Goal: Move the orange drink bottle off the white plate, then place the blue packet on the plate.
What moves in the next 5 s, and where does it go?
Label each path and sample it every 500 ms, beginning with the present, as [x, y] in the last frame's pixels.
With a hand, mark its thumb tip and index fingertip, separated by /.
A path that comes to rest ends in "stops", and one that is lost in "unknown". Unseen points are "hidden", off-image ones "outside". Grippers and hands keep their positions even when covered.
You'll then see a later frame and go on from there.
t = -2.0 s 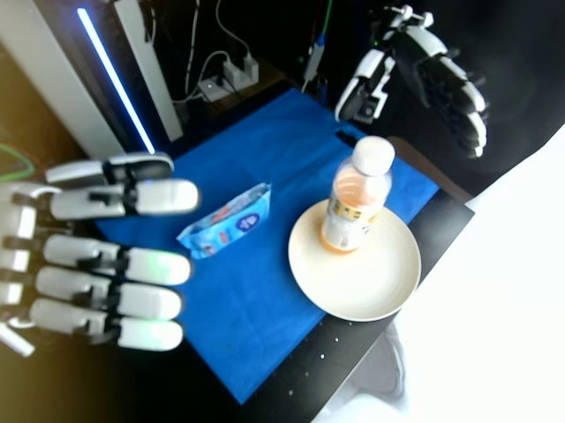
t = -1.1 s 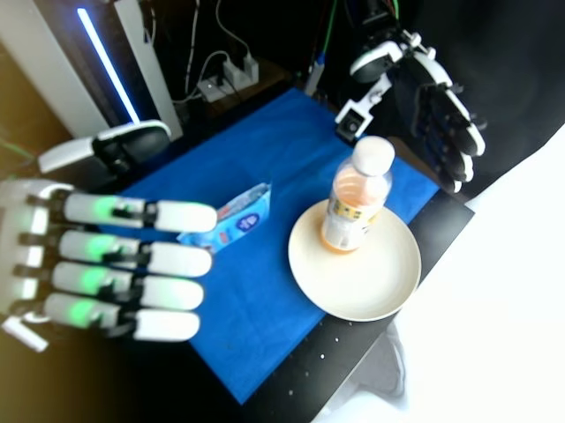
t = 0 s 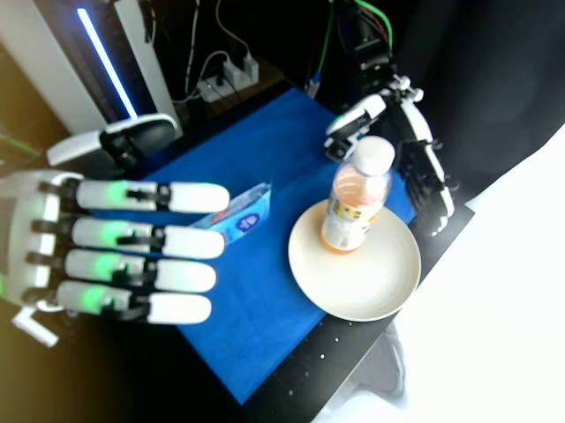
orange drink bottle: [356, 197] [356, 197] [356, 197] [358, 188] [363, 173] [360, 122] [347, 85] [327, 88] [315, 101] [313, 115] [310, 118]
white plate: [355, 259] [355, 259] [355, 259] [354, 256] [355, 245] stops
left robot hand: [174, 125]/[227, 197] [174, 123]/[224, 189] [169, 117]/[220, 182] [168, 108]/[215, 167] [168, 109]/[215, 169] [168, 107]/[214, 168] stops
right robot hand: [328, 134]/[449, 214] [309, 153]/[424, 238] [305, 168]/[418, 249] [309, 185]/[351, 227] [311, 177]/[348, 214] [302, 131]/[343, 166] [294, 103]/[333, 141] [282, 103]/[313, 135] [273, 113]/[297, 134] [272, 121]/[297, 142] [270, 124]/[293, 146]

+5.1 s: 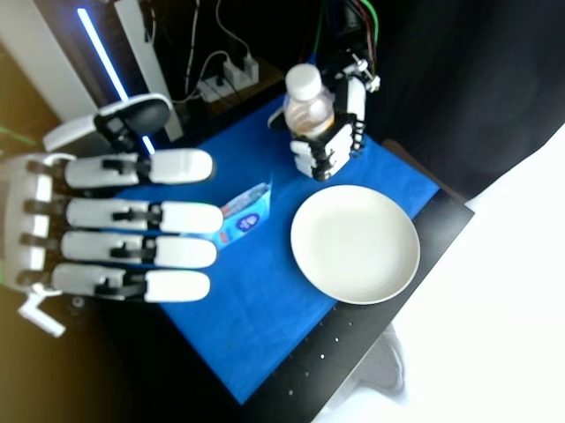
left robot hand: [169, 105]/[212, 165] [170, 106]/[213, 165] [170, 107]/[212, 166] [170, 107]/[213, 165] [170, 106]/[211, 155] [170, 106]/[210, 140] [180, 118]/[230, 151] [201, 127]/[282, 158] [218, 133]/[328, 161] [208, 130]/[317, 160] [199, 140]/[304, 173]
right robot hand: [269, 124]/[292, 147] [269, 123]/[290, 146] [262, 117]/[286, 151] [262, 106]/[302, 160] [264, 85]/[316, 150] [268, 57]/[340, 135] [288, 24]/[365, 108] [324, 44]/[414, 115] [357, 74]/[463, 128] [370, 79]/[482, 125] [376, 76]/[493, 120]

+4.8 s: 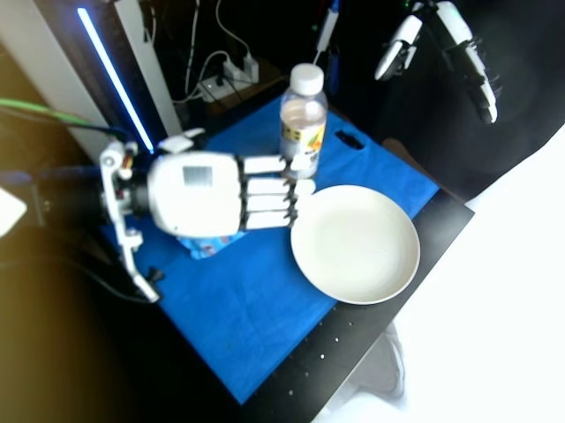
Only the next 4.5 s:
blue packet: [227, 221] [227, 221] [227, 221] [228, 219] [230, 215] [242, 208] [274, 212] [302, 218] [321, 223] [340, 228]
left robot hand: [204, 133]/[310, 161] [192, 151]/[296, 191] [200, 171]/[291, 207] [208, 185]/[279, 214] [216, 194]/[262, 214] [233, 192]/[266, 204] [265, 197]/[297, 209] [294, 200]/[336, 211] [320, 195]/[384, 200] [345, 189]/[432, 189]
right robot hand: [378, 78]/[493, 121] [373, 75]/[493, 119] [364, 68]/[486, 118] [360, 64]/[483, 118] [359, 61]/[484, 117] [357, 60]/[482, 117] [343, 64]/[475, 129] [330, 65]/[470, 137] [326, 59]/[469, 136] [321, 53]/[468, 135]

